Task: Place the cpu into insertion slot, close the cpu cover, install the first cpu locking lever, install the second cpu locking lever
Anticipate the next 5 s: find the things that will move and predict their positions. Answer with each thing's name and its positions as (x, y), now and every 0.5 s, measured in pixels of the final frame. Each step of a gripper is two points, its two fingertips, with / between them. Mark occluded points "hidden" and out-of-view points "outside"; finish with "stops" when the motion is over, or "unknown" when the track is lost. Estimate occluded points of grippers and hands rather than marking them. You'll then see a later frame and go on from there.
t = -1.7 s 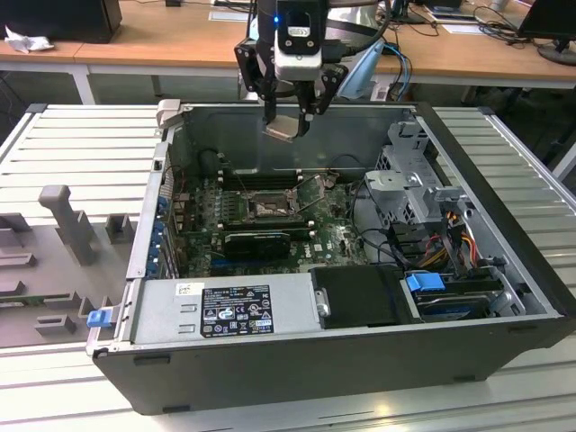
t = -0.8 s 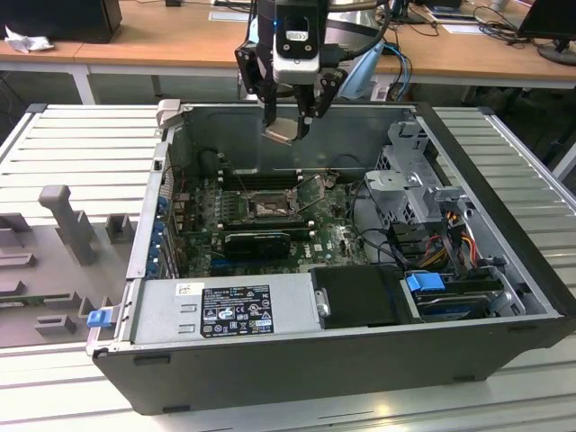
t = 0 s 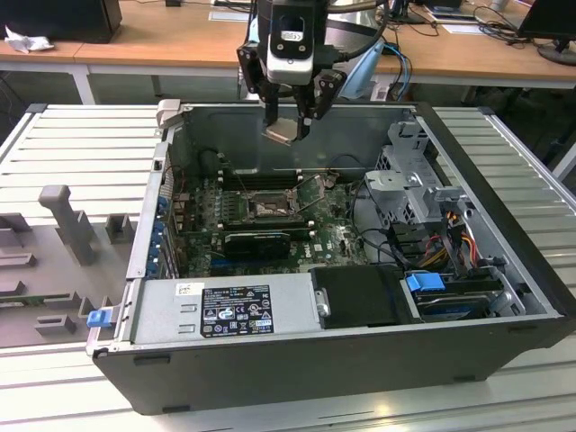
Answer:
gripper: (301, 138)/(274, 126) (301, 138)/(275, 126) (301, 139)/(276, 126) (301, 141)/(278, 126) (300, 142)/(278, 127) (299, 144)/(278, 129) (299, 145)/(279, 130) (299, 147)/(281, 131) stops

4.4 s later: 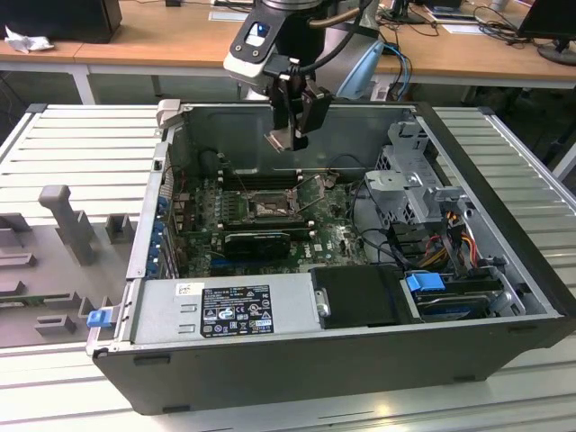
silver CPU chip: (285, 139) (285, 139) (286, 140) (286, 142) (287, 146) (287, 154) (286, 158) (285, 162) (283, 168) (280, 173) (278, 178)
gripper: (298, 149)/(283, 132) (298, 150)/(283, 132) (297, 151)/(284, 133) (296, 152)/(286, 134) (295, 158)/(287, 140) (293, 167)/(287, 148) (292, 171)/(287, 152) (289, 176)/(284, 157) (284, 180)/(280, 162) (281, 186)/(277, 167) (280, 191)/(278, 172)

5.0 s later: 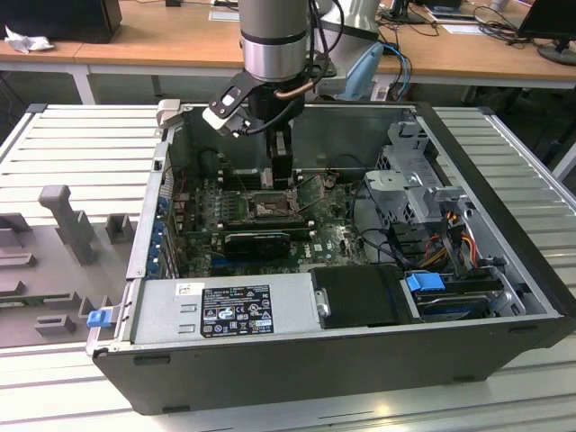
silver CPU chip: (278, 178) (277, 182) (275, 187) (274, 191) (272, 195) (272, 198) (272, 201) stops
gripper: (280, 191)/(278, 172) (279, 196)/(277, 178) (279, 200)/(276, 182) (277, 203)/(275, 184) (274, 208)/(271, 189) (273, 211)/(271, 193) (274, 214)/(272, 196) stops

